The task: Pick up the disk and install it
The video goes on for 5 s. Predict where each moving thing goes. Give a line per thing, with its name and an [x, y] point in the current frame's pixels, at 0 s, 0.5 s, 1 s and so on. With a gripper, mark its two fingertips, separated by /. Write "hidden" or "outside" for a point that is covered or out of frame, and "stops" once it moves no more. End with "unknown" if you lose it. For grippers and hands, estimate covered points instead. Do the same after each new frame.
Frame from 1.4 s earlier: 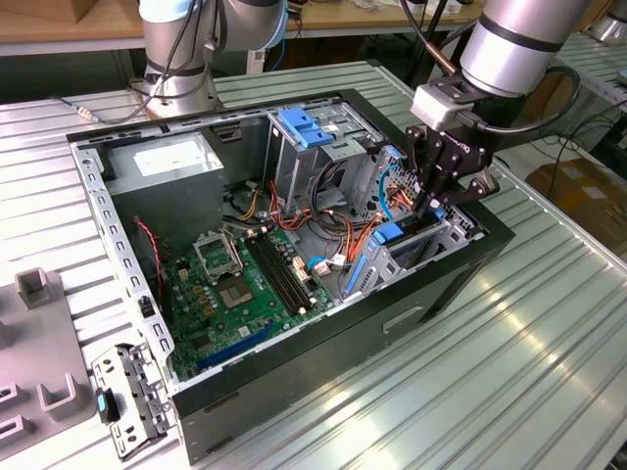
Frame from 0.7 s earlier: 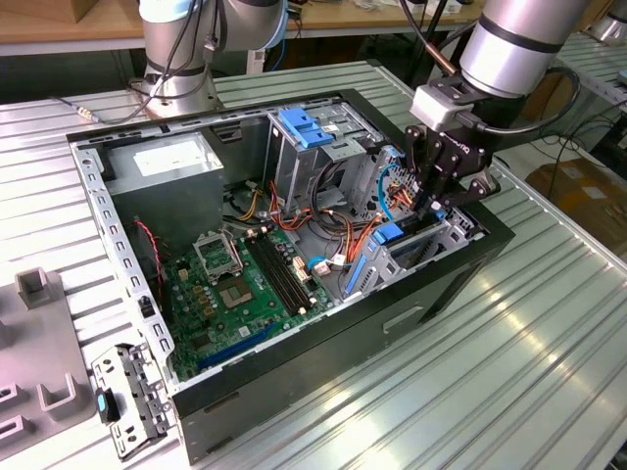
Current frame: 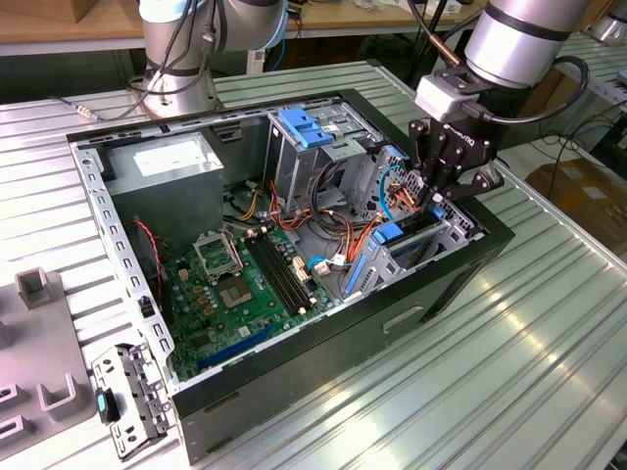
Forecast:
gripper: [422, 201]/[429, 209] [426, 205]/[426, 205] [426, 204]/[426, 205] [426, 204]/[426, 204] [423, 205]/[423, 206] [416, 208]/[416, 208] [423, 196]/[423, 196] [422, 186]/[422, 186] [416, 174]/[416, 174] [416, 167]/[417, 167] [409, 157]/[410, 157]

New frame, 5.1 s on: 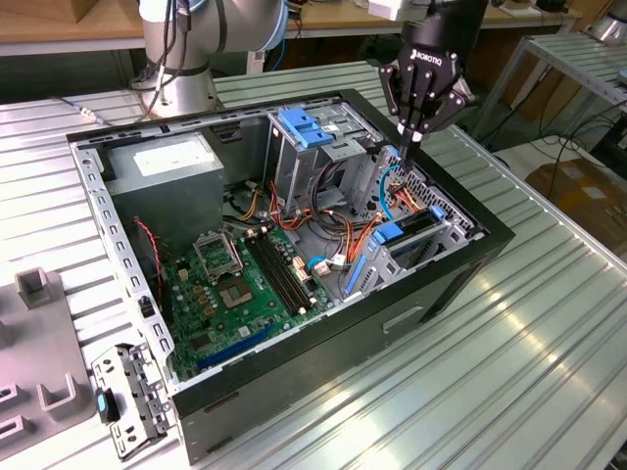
gripper: [408, 155]/[409, 156] [409, 156]/[413, 158] [406, 159]/[414, 163] [405, 166]/[413, 170] [406, 170]/[410, 172] [407, 173]/[411, 175] [406, 178]/[410, 180] [398, 182]/[402, 184] stops

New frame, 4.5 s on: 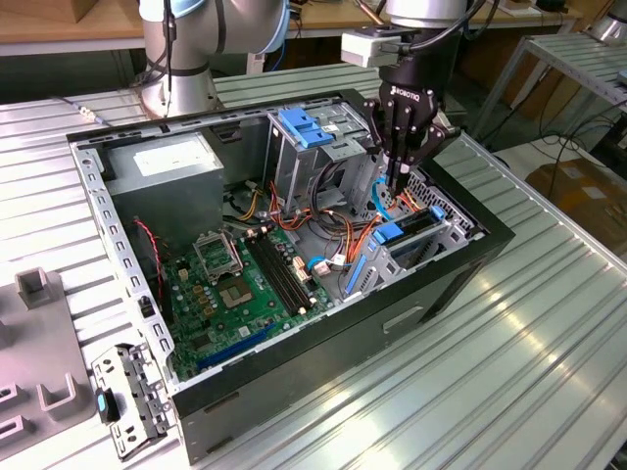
gripper: [396, 184]/[400, 186] [397, 184]/[400, 186] [402, 191]/[405, 193] [406, 196]/[410, 198] [406, 196]/[409, 199] [408, 198]/[411, 200] [406, 198]/[410, 201] [407, 200]/[410, 203] [406, 202]/[410, 205] [411, 207]/[414, 210] [413, 209]/[416, 212]

